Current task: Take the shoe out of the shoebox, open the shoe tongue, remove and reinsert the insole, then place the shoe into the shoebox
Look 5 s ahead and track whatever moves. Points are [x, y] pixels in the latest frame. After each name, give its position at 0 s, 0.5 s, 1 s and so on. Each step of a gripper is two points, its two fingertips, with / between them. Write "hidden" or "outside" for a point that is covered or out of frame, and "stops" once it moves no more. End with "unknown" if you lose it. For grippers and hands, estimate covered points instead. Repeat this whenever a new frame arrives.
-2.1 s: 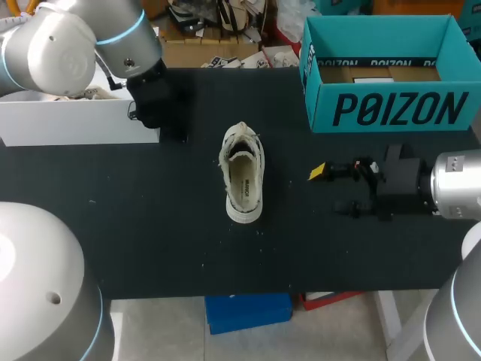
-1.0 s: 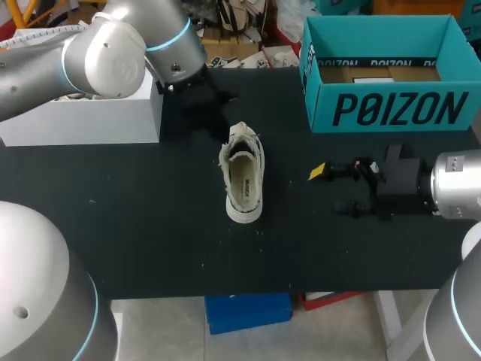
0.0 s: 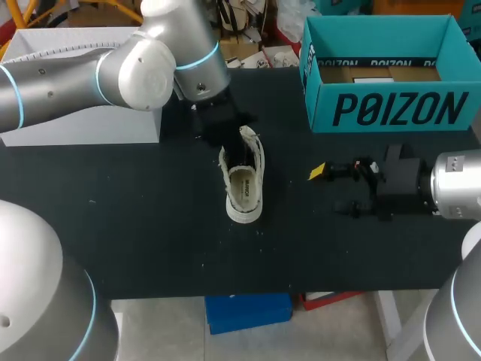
robot's left gripper: [244, 163]/[244, 163] [225, 144]/[225, 144] [176, 128]/[176, 128] [154, 125]/[139, 133] [165, 120]/[129, 137] [165, 120]/[129, 137] [165, 120]/[129, 137] [165, 120]/[129, 137] [166, 123]/[130, 139] [191, 136]/[154, 148] [208, 143]/[171, 153]

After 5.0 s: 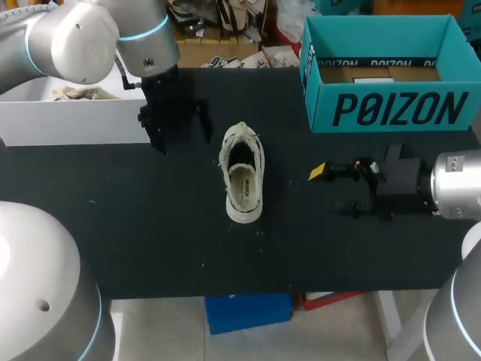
beige canvas shoe: [242, 172] [242, 172] [242, 172] [242, 172] [242, 172] [239, 161] [236, 147] [224, 127] [178, 83] [127, 51] [90, 48]
robot's left gripper: [208, 143]/[171, 153] [215, 147]/[183, 152] [231, 157]/[198, 158] [233, 166]/[209, 168] [235, 169]/[214, 171] [229, 175]/[227, 175] [226, 162]/[225, 162] [220, 128]/[219, 128] [186, 74]/[184, 75] [119, 55]/[118, 56] [82, 54]/[81, 55]

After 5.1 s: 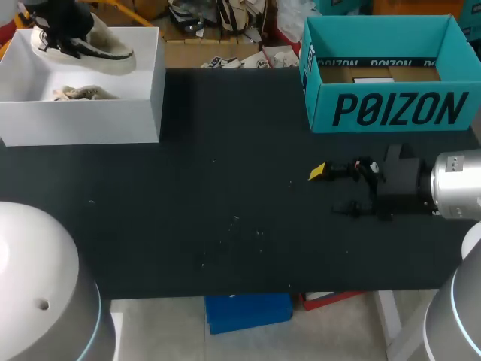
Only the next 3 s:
beige canvas shoe: [83, 48] [81, 47] [83, 60] [86, 71] [88, 76] [89, 83] [89, 83]
robot's left gripper: [79, 55]/[79, 56] [80, 55]/[79, 56] [83, 68]/[83, 69] [86, 78]/[86, 79] [89, 81]/[88, 82] [92, 68]/[89, 80] [98, 54]/[93, 66]

